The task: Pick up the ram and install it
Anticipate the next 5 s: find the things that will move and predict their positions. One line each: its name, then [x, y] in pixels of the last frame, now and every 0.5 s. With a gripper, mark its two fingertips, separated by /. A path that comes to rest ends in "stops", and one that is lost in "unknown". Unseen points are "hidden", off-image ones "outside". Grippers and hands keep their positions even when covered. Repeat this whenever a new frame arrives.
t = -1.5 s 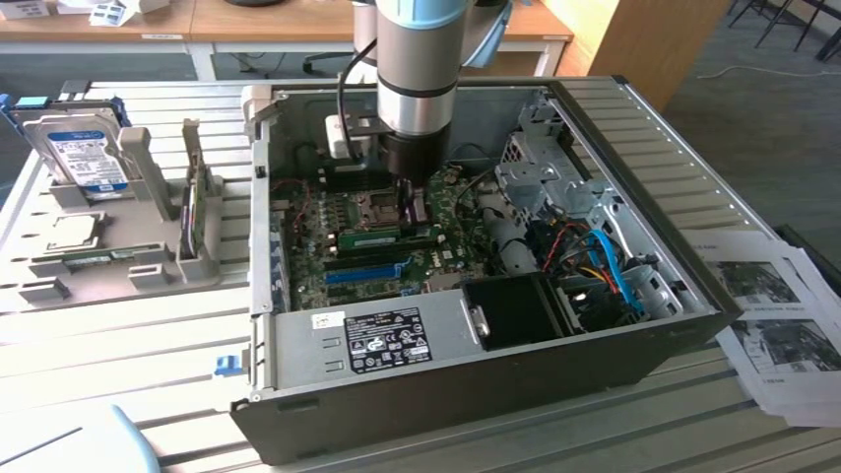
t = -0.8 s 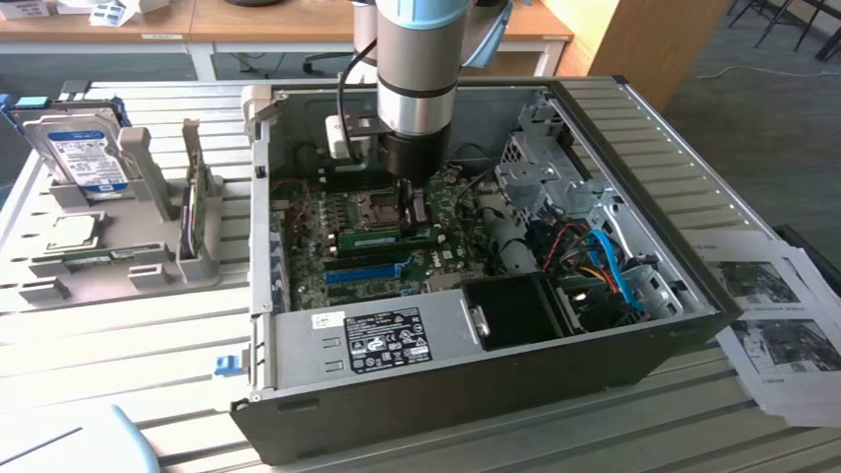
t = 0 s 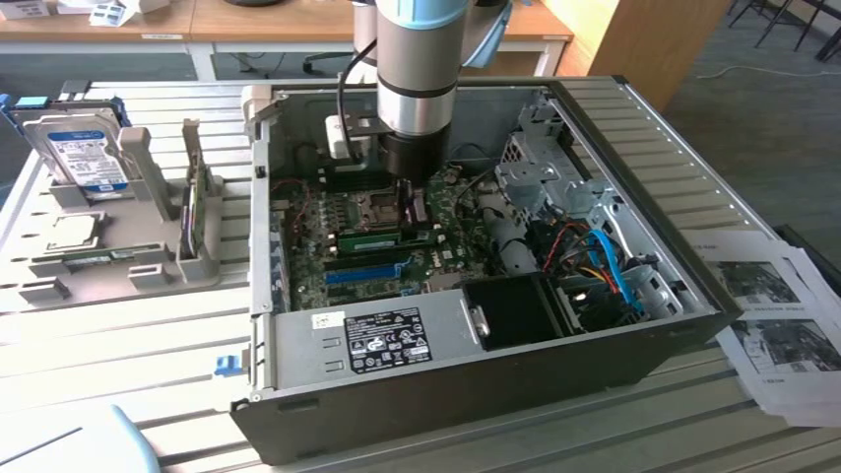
black robot gripper: [409, 239]/[406, 234] [411, 234]/[405, 229] [414, 229]/[404, 224] [417, 223]/[403, 220] [417, 213]/[403, 214] [419, 204]/[402, 208] [421, 192]/[403, 202] [425, 181]/[404, 196] [426, 173]/[405, 188] [427, 168]/[406, 184] [428, 165]/[407, 182]

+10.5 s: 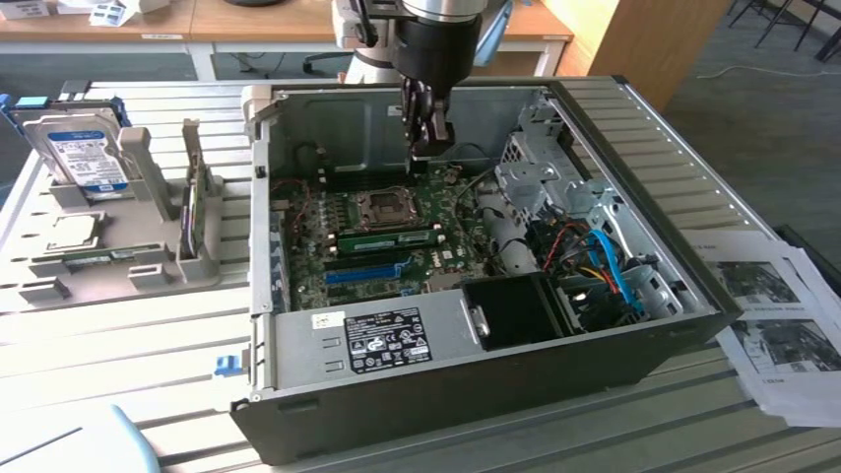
black robot gripper: [432, 154]/[409, 173] [432, 154]/[409, 173] [433, 154]/[409, 173] [433, 154]/[410, 173] [440, 154]/[416, 173] [448, 154]/[423, 172] [452, 154]/[426, 172] [456, 154]/[430, 172] [460, 154]/[434, 172] [460, 158]/[435, 176] [458, 164]/[433, 181]

